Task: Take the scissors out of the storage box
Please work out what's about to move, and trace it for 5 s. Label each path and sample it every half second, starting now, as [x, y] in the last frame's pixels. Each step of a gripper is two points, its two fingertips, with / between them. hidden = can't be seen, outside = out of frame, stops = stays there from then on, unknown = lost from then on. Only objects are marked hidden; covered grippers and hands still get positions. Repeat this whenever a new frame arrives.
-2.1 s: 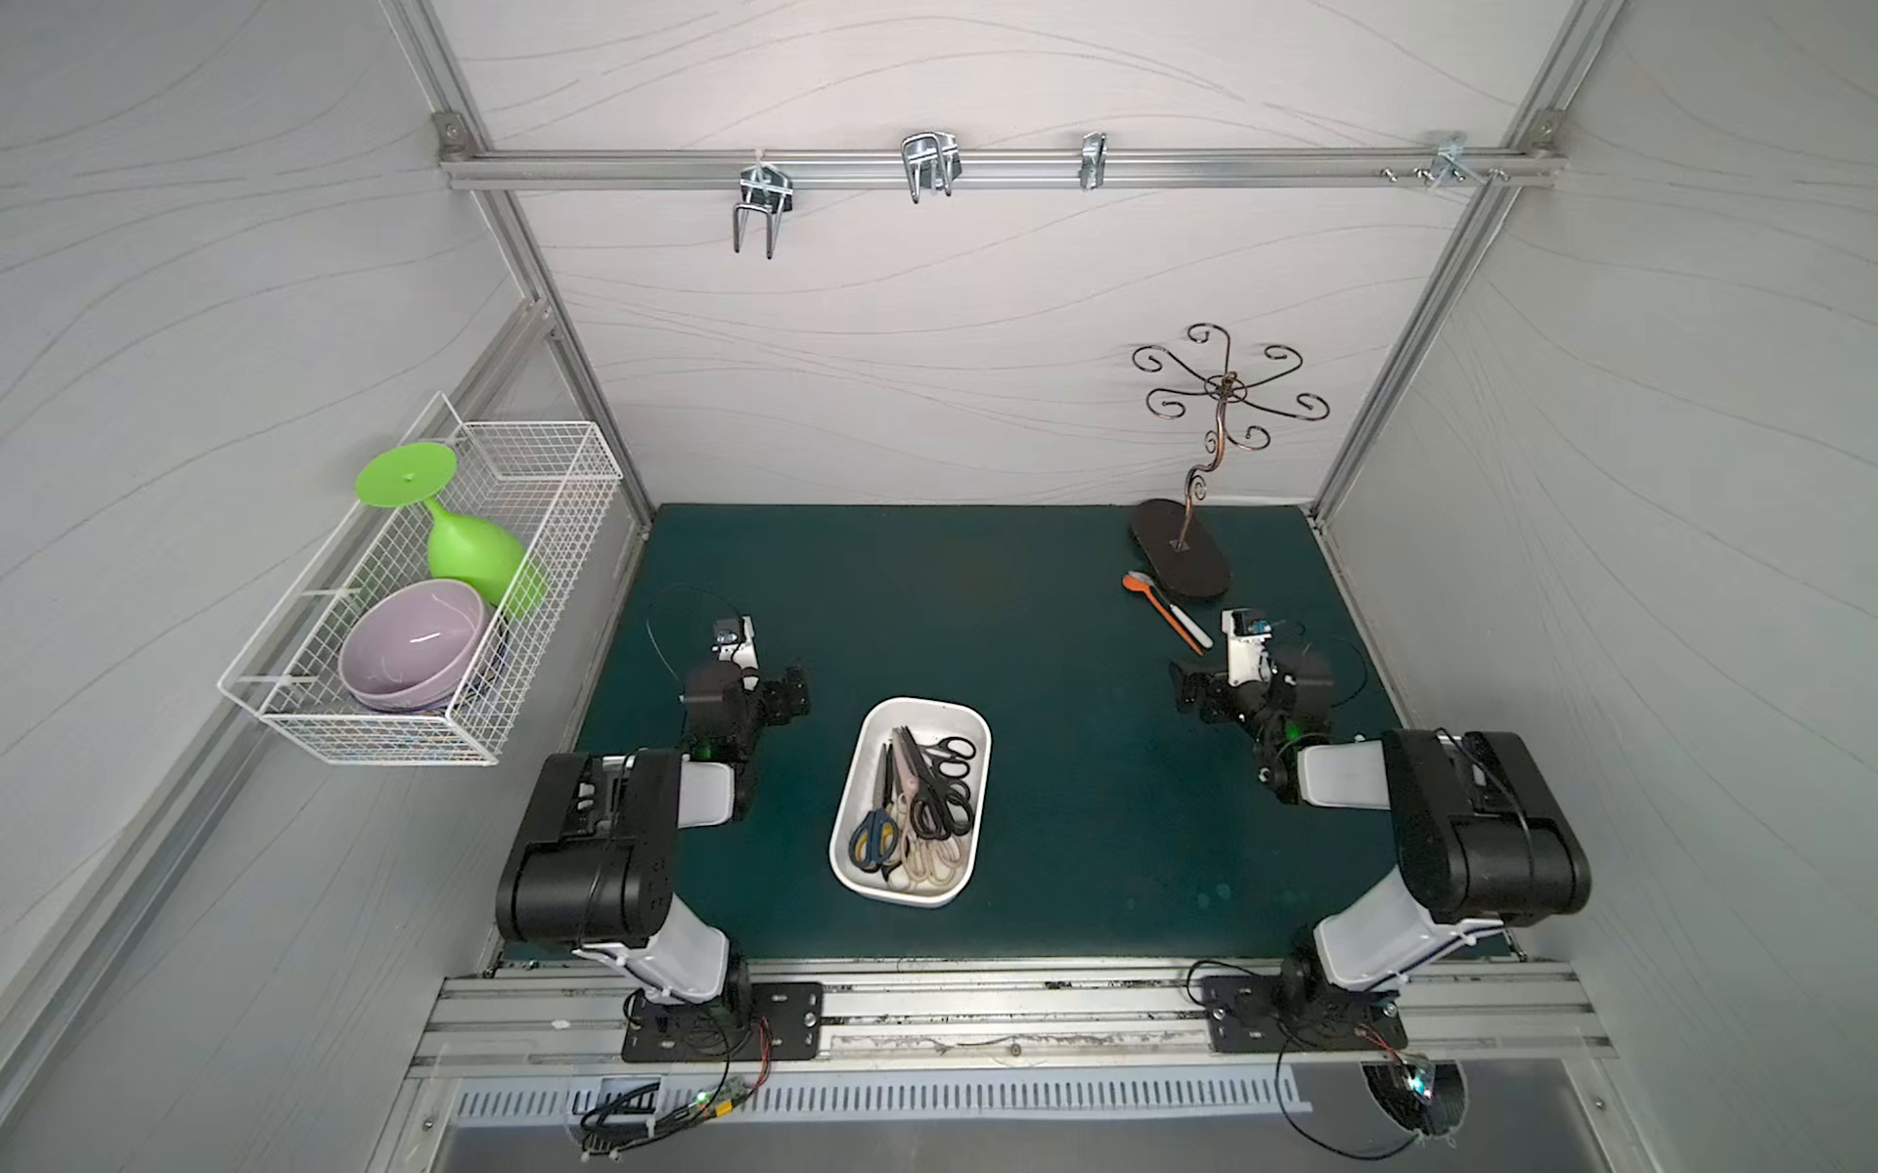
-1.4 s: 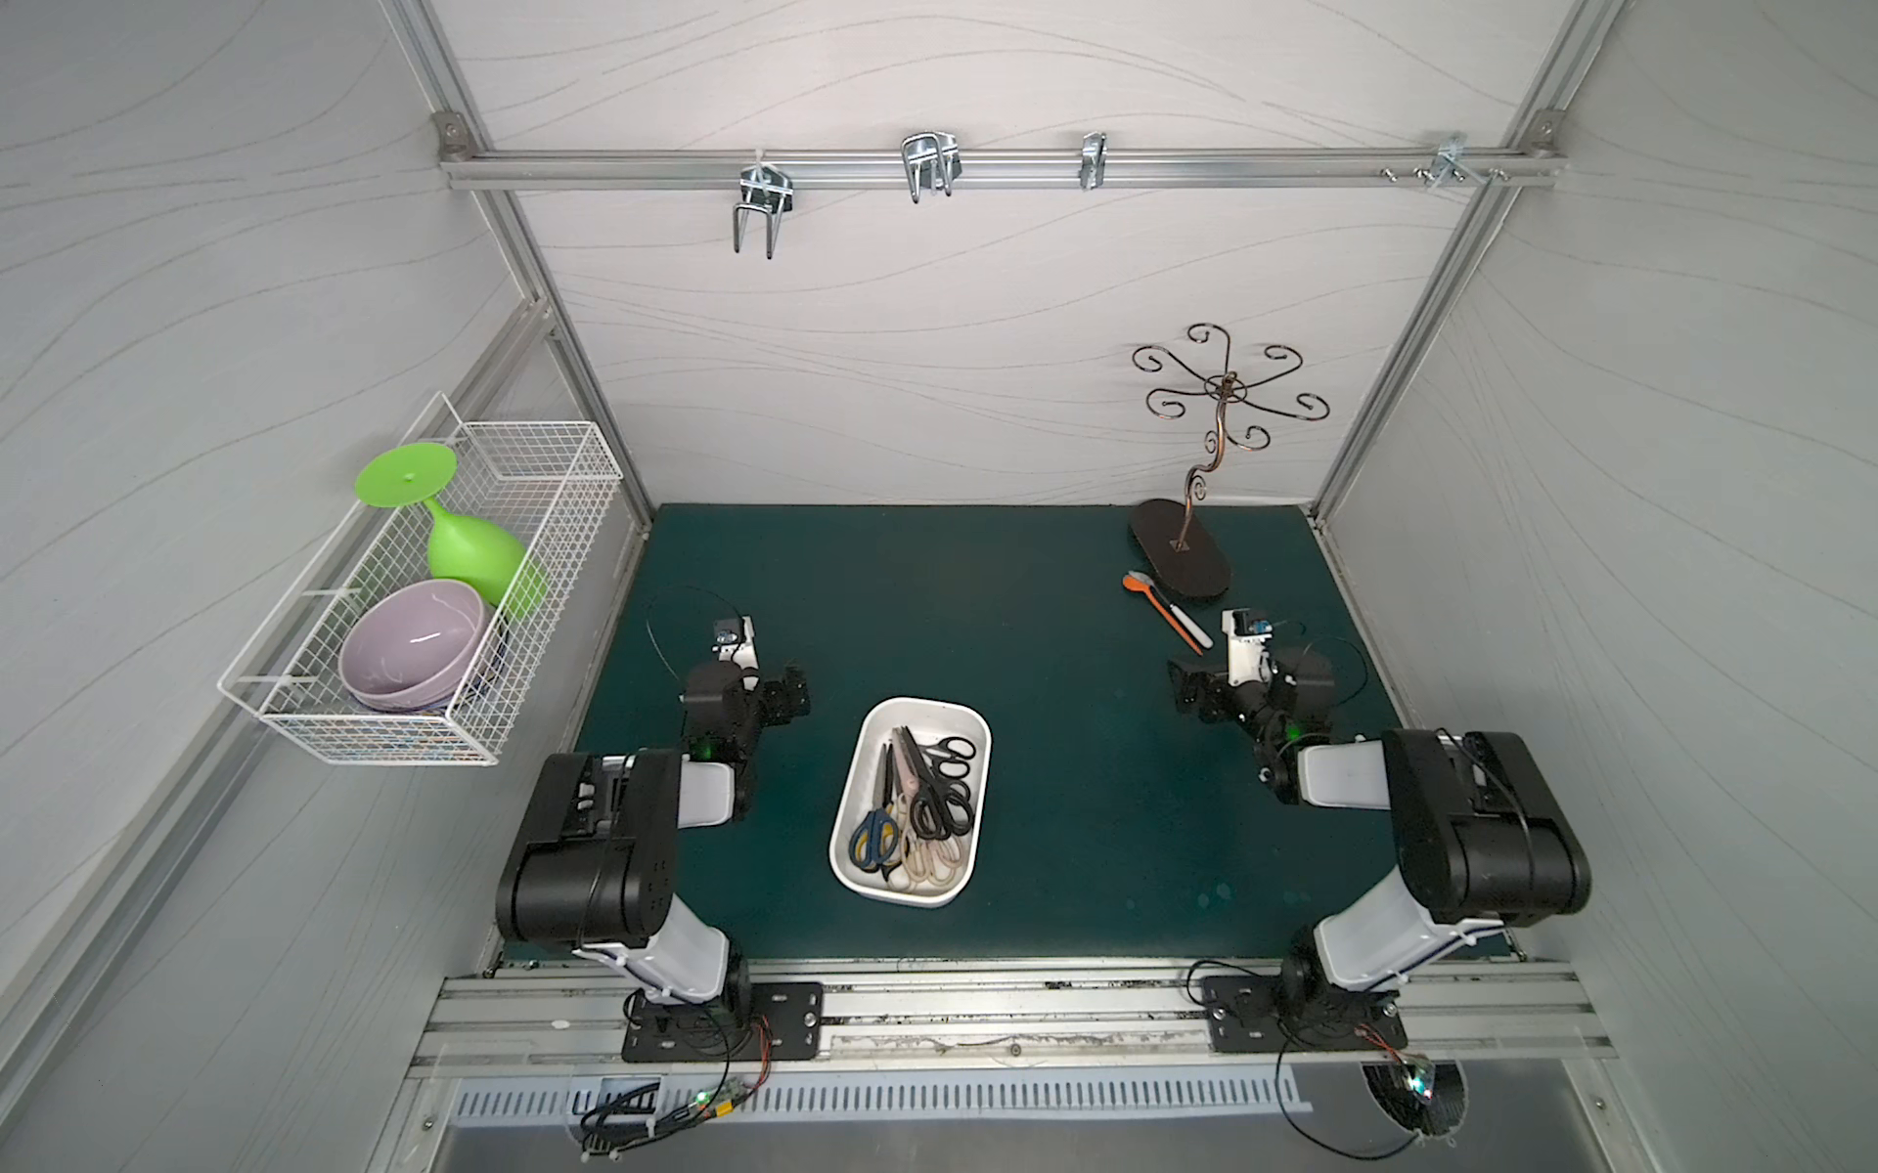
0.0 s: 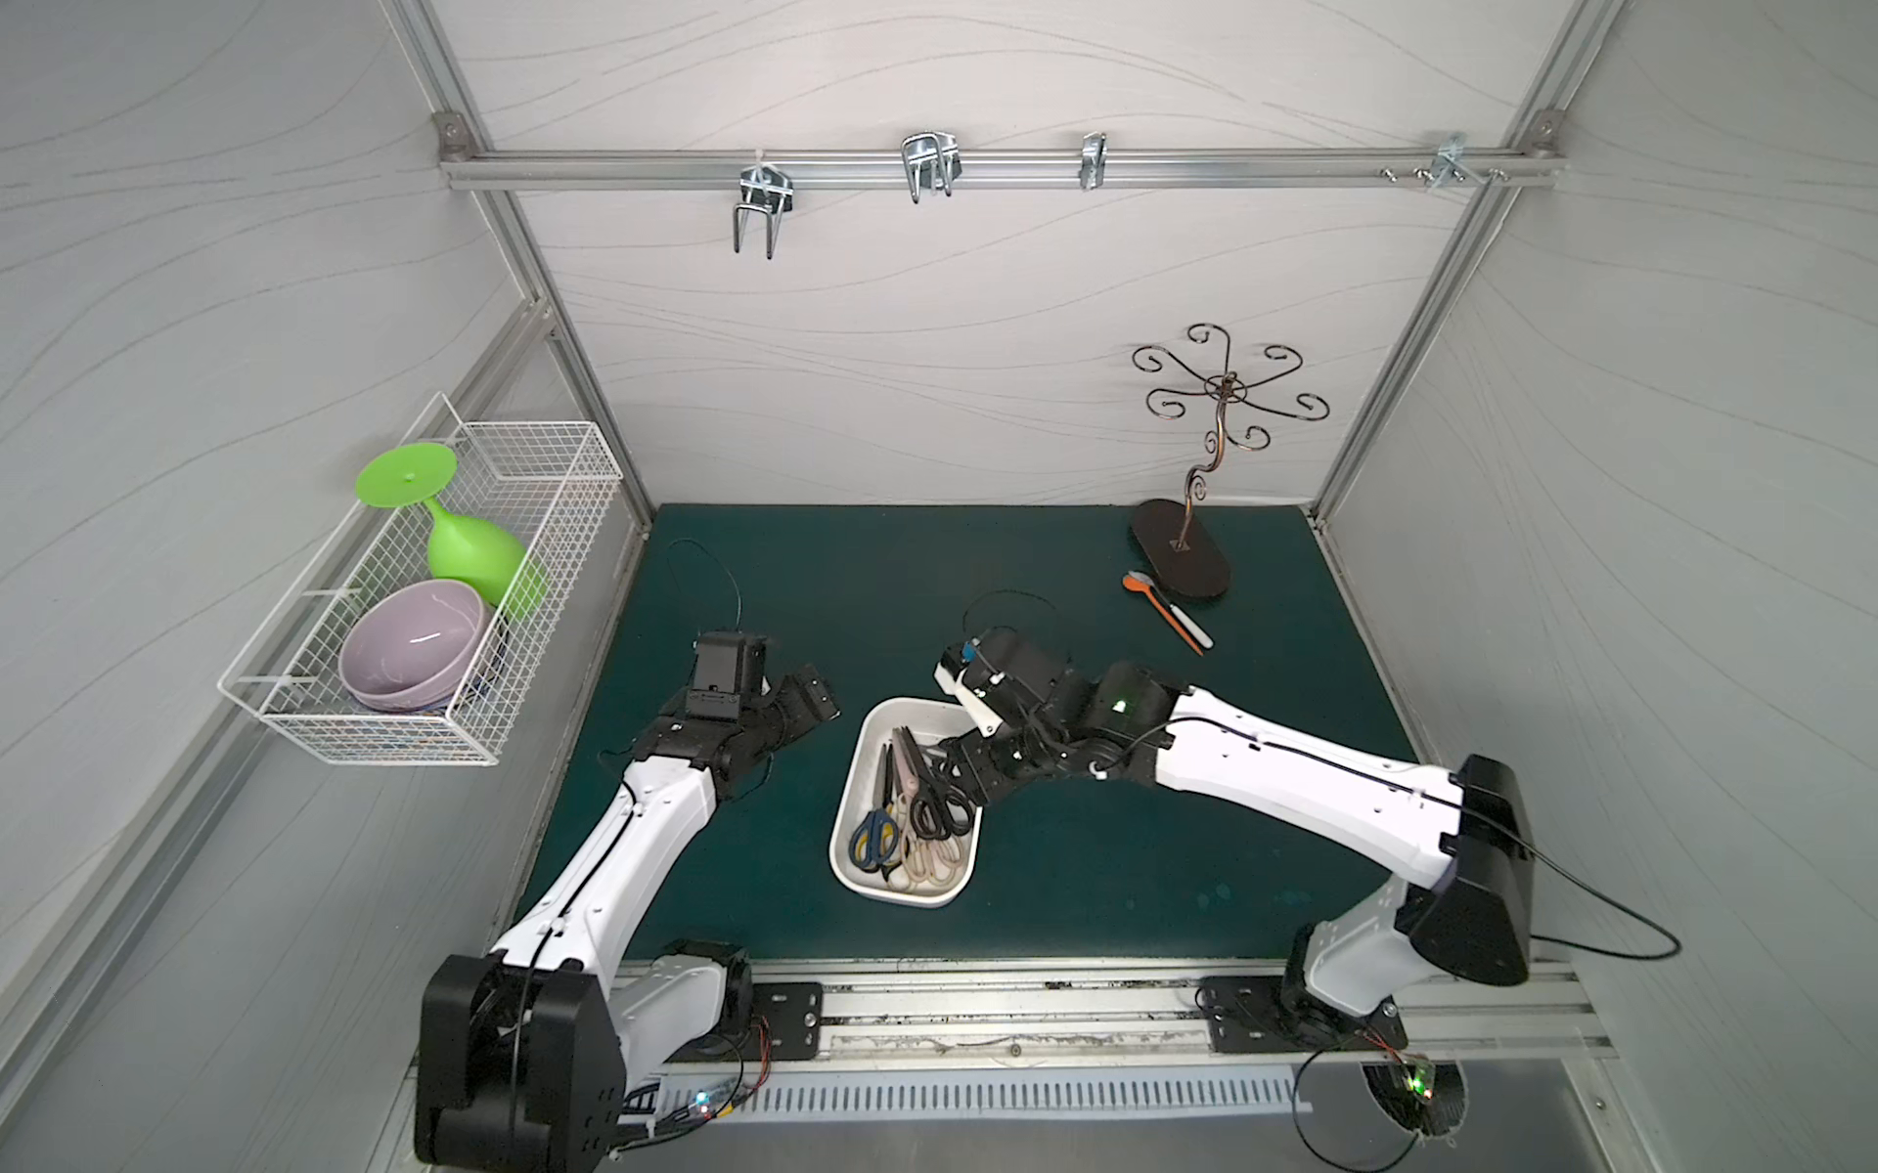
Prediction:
all-black scissors: [924, 789] [924, 789] [924, 789] [924, 789] [924, 789] [924, 789] [924, 788] [923, 782] [920, 772] [920, 754] [950, 691]
left gripper: [822, 680]/[839, 710] [780, 680]/[795, 701] [773, 684]/[786, 705] [769, 686]/[780, 707] [769, 686]/[780, 707] [769, 686]/[780, 707] [771, 685]/[783, 706] [775, 683]/[787, 703] [777, 683]/[788, 702] [778, 679]/[789, 696] [785, 663]/[798, 682]
right gripper: [936, 792]/[951, 768] [907, 842]/[936, 827] [905, 840]/[932, 827] [905, 836]/[931, 824] [907, 830]/[933, 818] [913, 825]/[932, 815] [920, 820]/[930, 814] [920, 815]/[929, 809] [917, 806]/[926, 800] [918, 789]/[927, 783] [948, 727]/[957, 721]

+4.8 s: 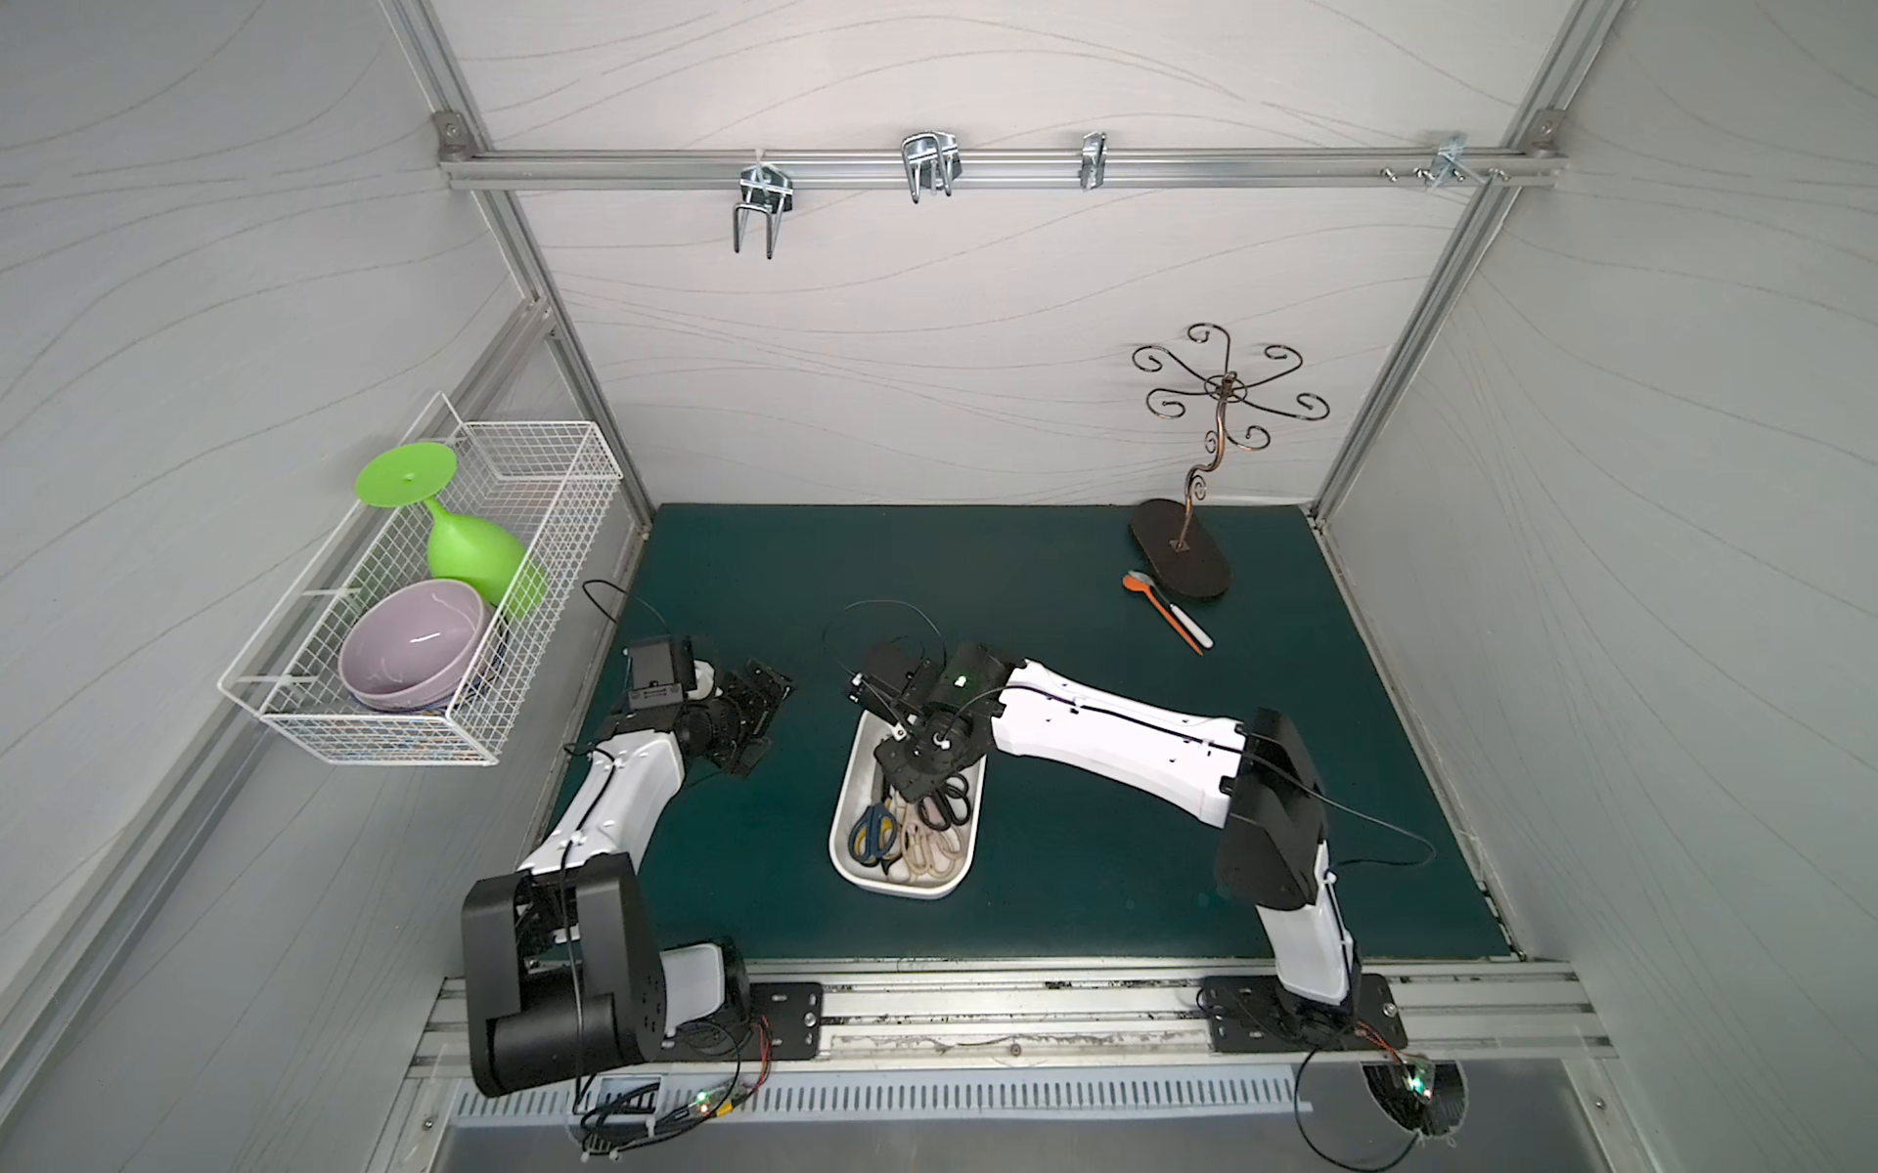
all-black scissors: [921, 736] [992, 625] [995, 610] [974, 613] [974, 628] stops
right gripper: [921, 771]/[930, 765] [989, 660]/[998, 654] [992, 639]/[1001, 636] [968, 636]/[977, 633] [968, 645]/[980, 645] [965, 647]/[986, 647] [961, 642]/[988, 642] [952, 662]/[977, 659] [932, 733]/[956, 725] [930, 809]/[954, 798] [926, 811]/[950, 800]

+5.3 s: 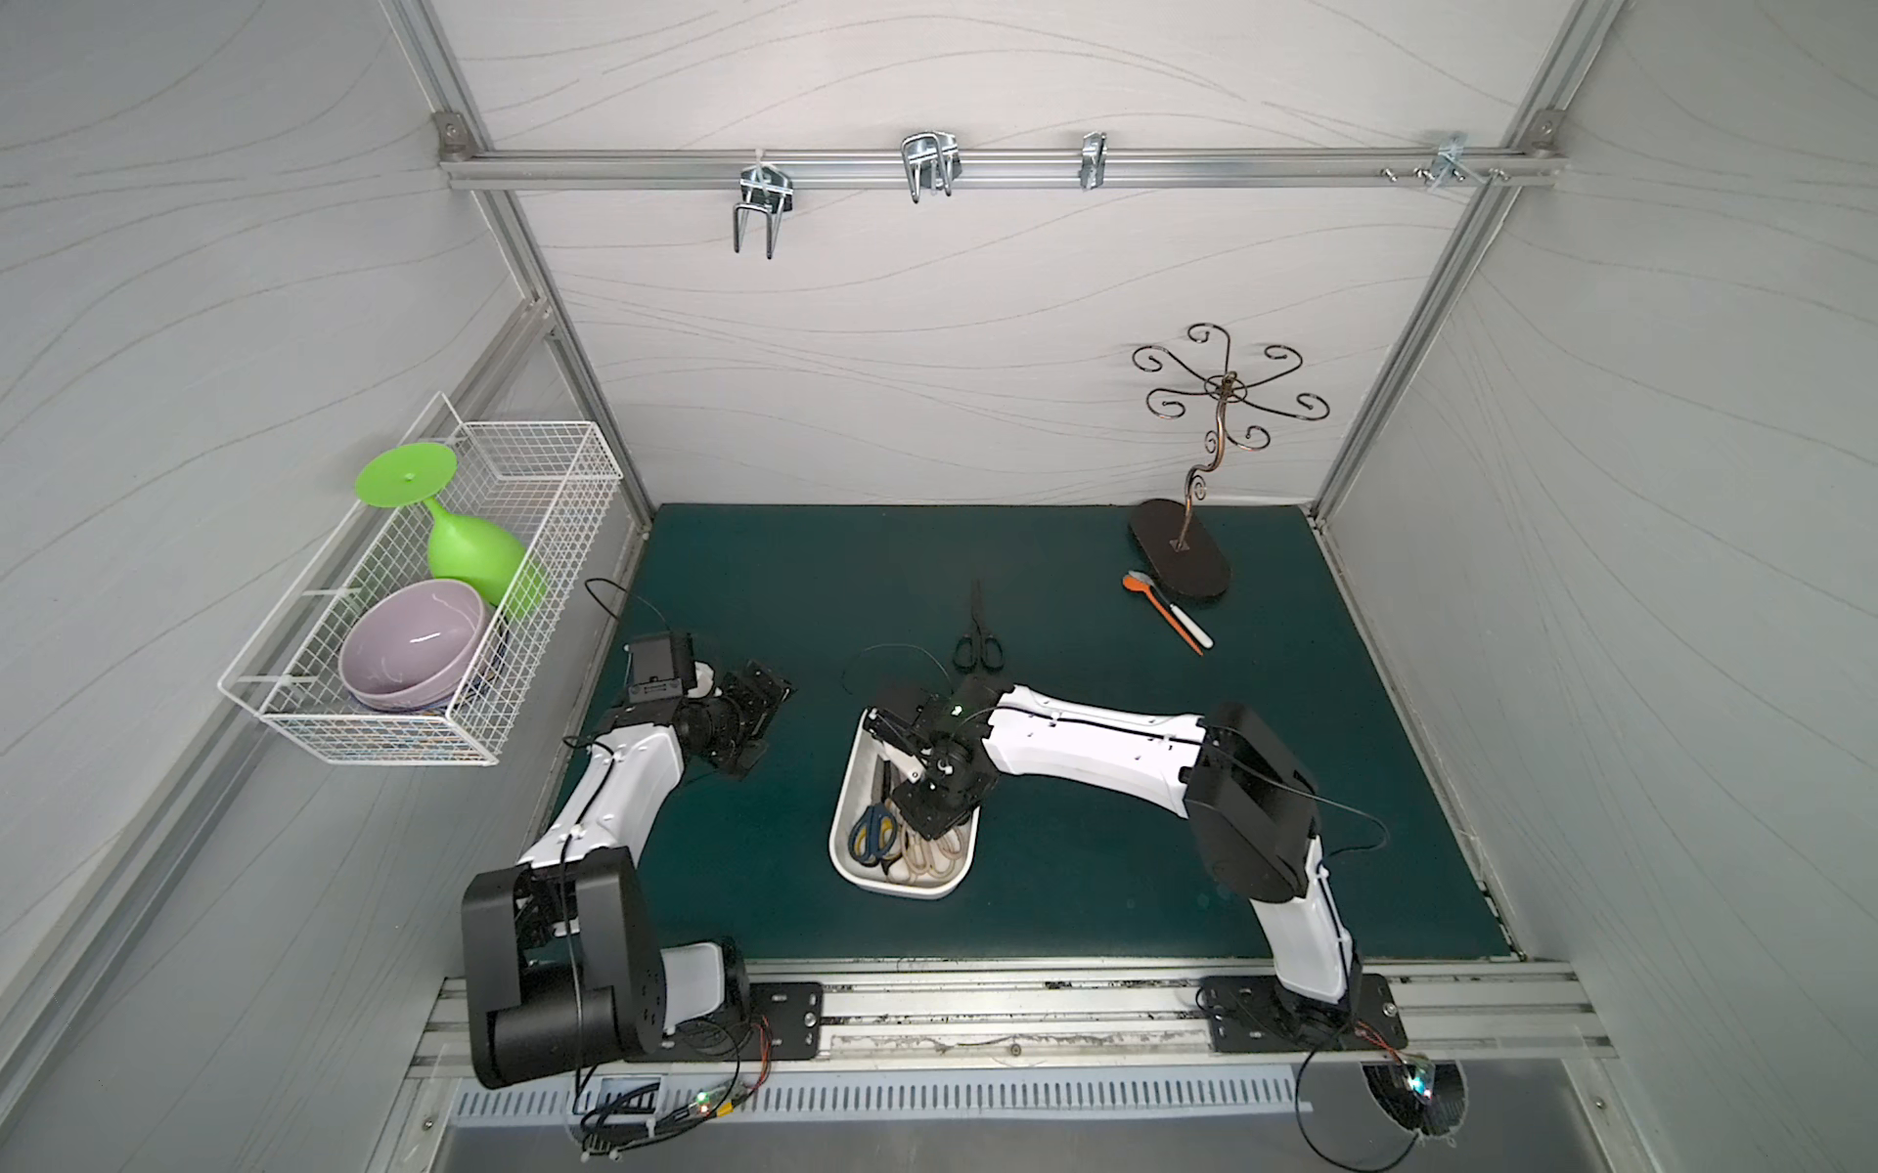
black-handled scissors with silver blades: [936, 786] [936, 786] [935, 786] [932, 785] [930, 783] [929, 777] [928, 761] [938, 735] [979, 687] [1022, 640] [1025, 632]
right gripper: [924, 812]/[948, 801] [924, 809]/[948, 798] [928, 806]/[943, 799] [929, 805]/[938, 800] [927, 804]/[936, 798] [926, 799]/[934, 793] [927, 785]/[936, 779] [938, 761]/[947, 755] [978, 710]/[987, 704] [1019, 662]/[1028, 657] [1021, 648]/[1030, 646]

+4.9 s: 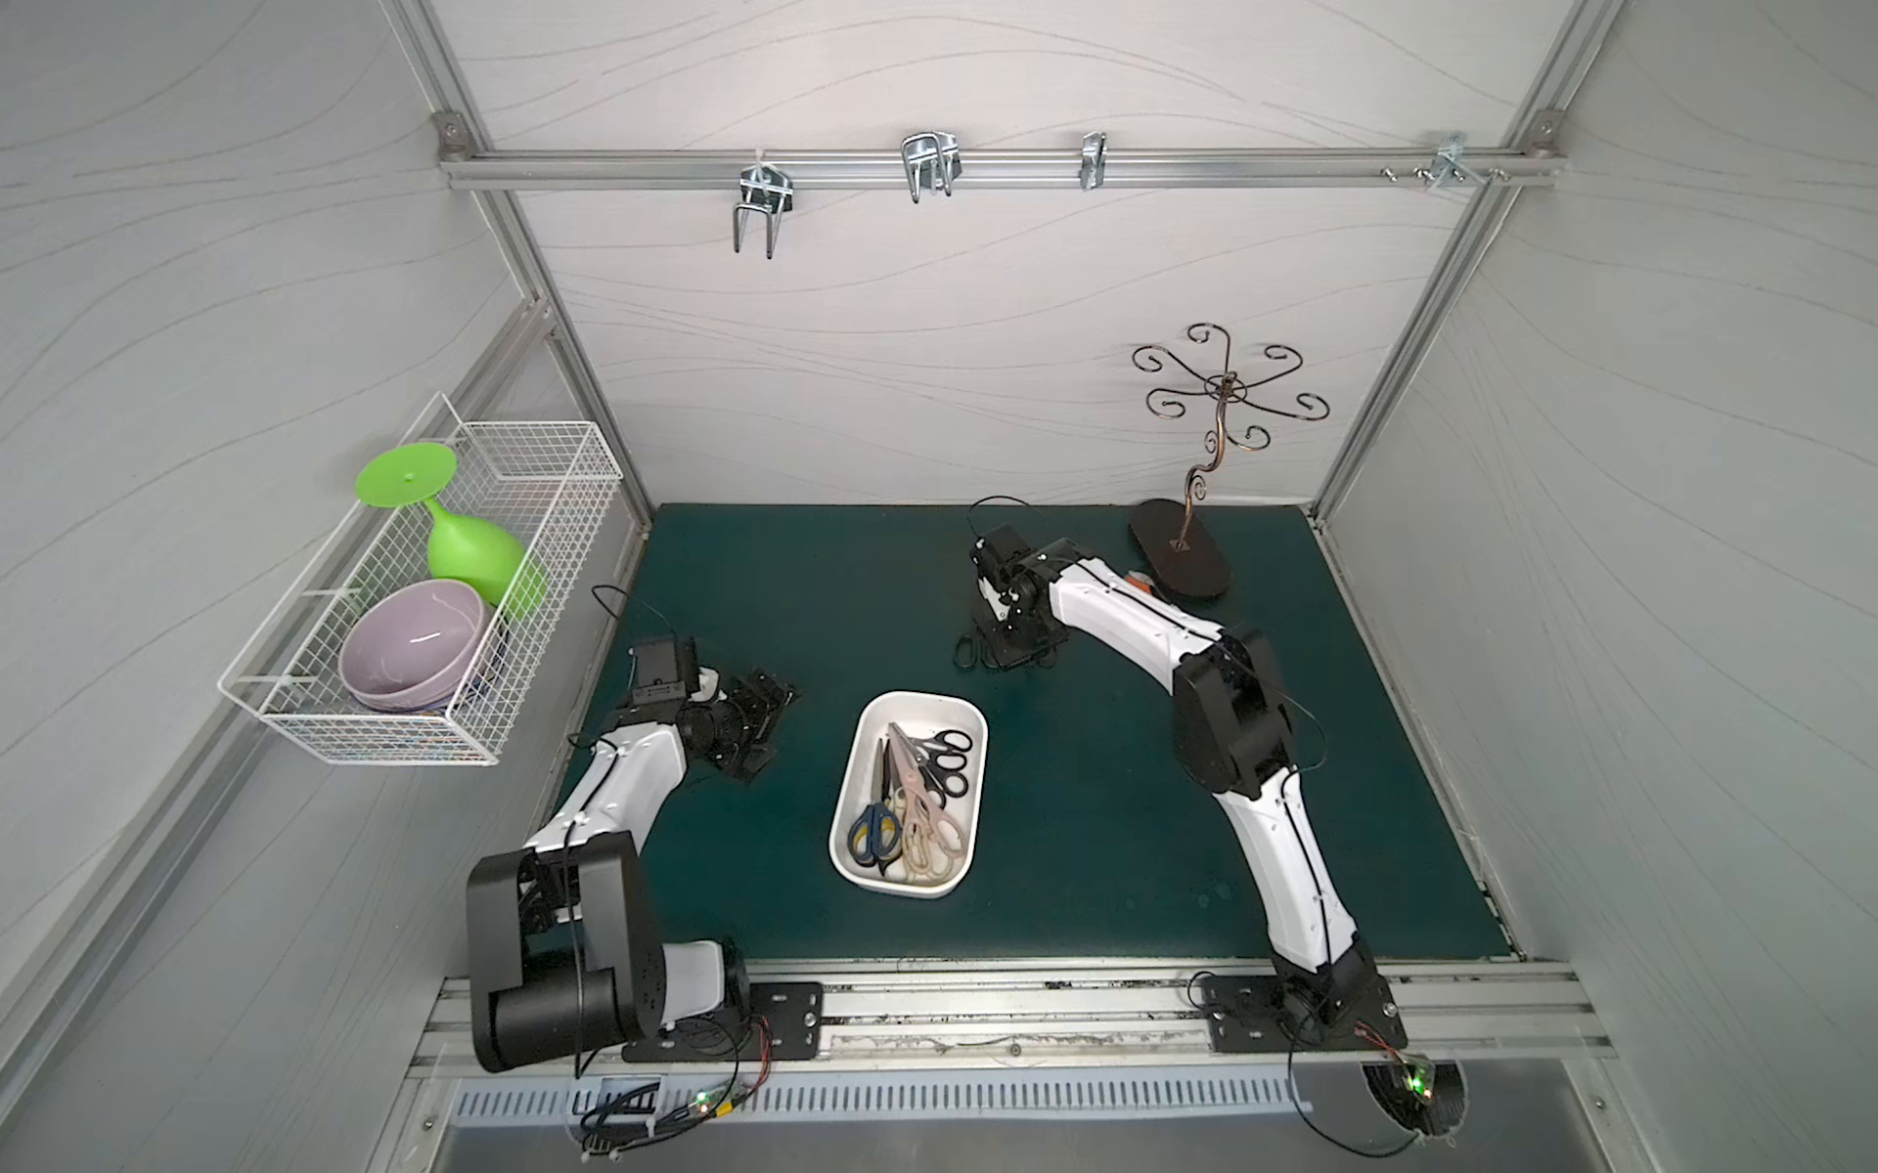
right gripper: [1021, 648]/[1030, 645] [1024, 651]/[1033, 648] [1026, 654]/[1040, 650] [1021, 639]/[1045, 632] [996, 683]/[1020, 673] [942, 815]/[965, 801] [923, 839]/[947, 826] [907, 845]/[933, 833] [909, 840]/[932, 829] stops

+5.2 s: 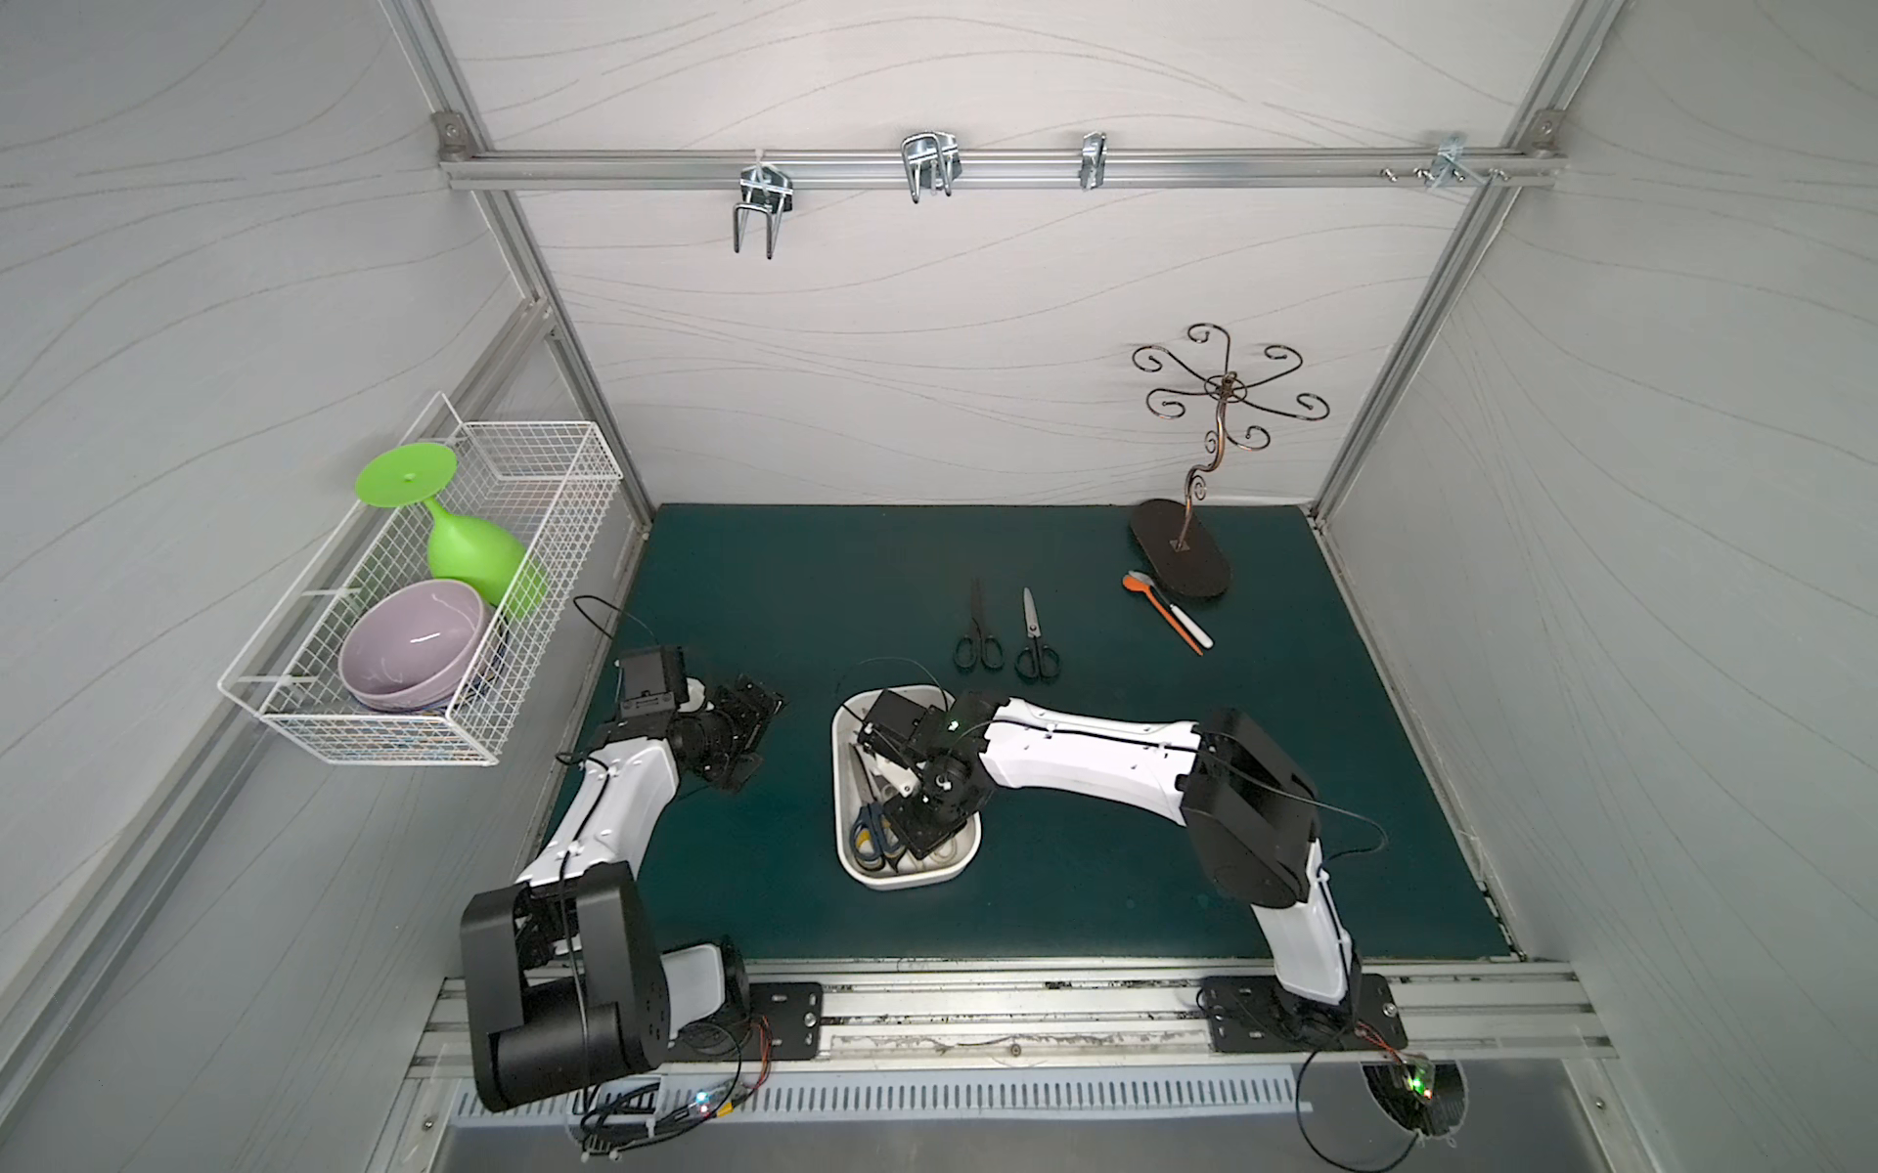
pale pink scissors: [913, 786] [911, 776] [910, 758] [929, 725] [1023, 673] [1090, 642] stops
left gripper: [772, 686]/[787, 704] [772, 686]/[787, 704] [771, 684]/[785, 703] [780, 672]/[795, 693] [828, 643]/[846, 667] stops
right gripper: [921, 827]/[930, 821] [920, 819]/[928, 813] [921, 807]/[929, 801] [942, 778]/[951, 772] [1028, 715]/[1036, 709] [1090, 672]/[1099, 666] [1089, 661]/[1098, 658] [1091, 658]/[1101, 655] [1089, 657]/[1106, 654] [1084, 650]/[1108, 647] [1076, 621]/[1099, 615]

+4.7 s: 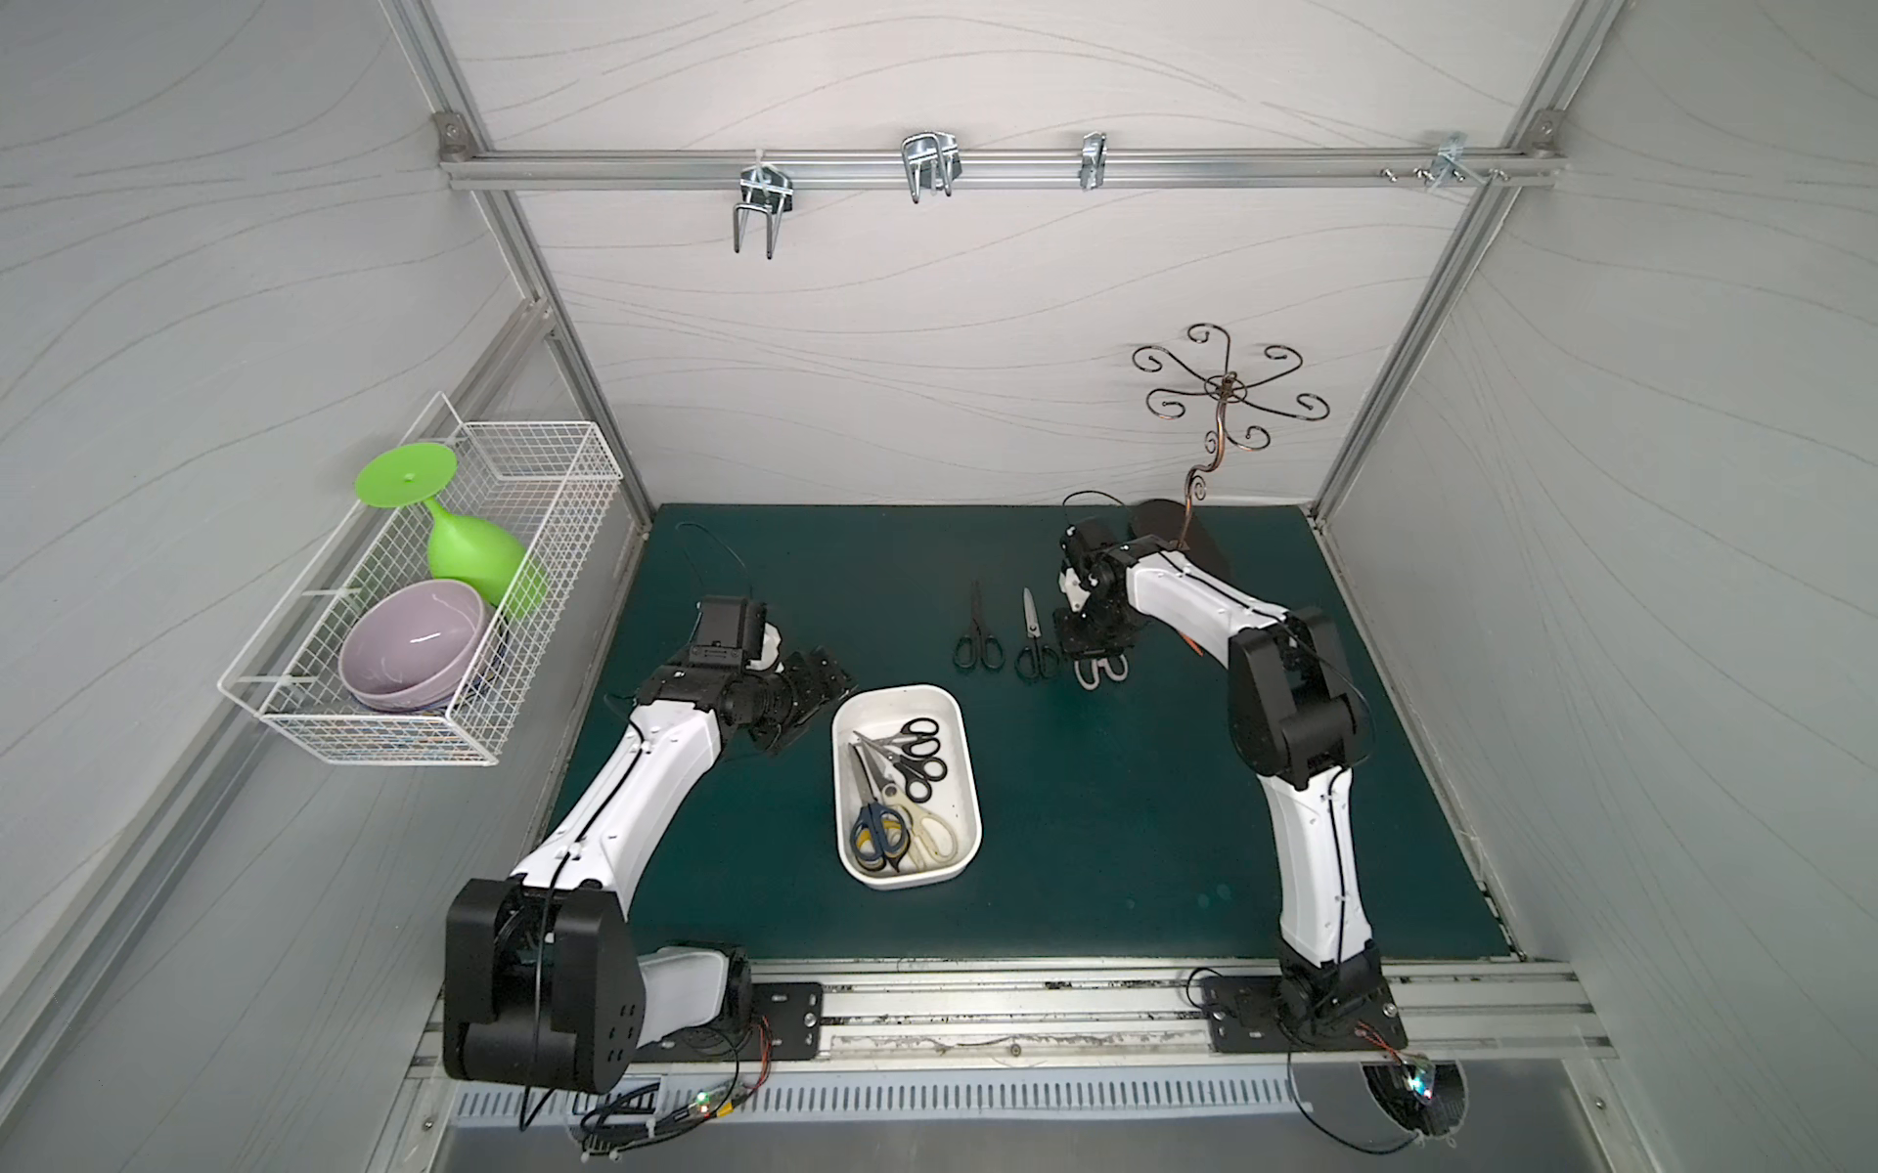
left gripper: [833, 660]/[851, 683] [825, 657]/[845, 680] [813, 680]/[830, 707] [786, 689]/[803, 713] stops
right gripper: [1083, 642]/[1106, 639] [1071, 607]/[1094, 598] [948, 765]/[971, 751] [908, 803]/[934, 791] [883, 815]/[910, 804] [880, 815]/[907, 806] [883, 818]/[901, 809] [887, 813]/[896, 808] stops

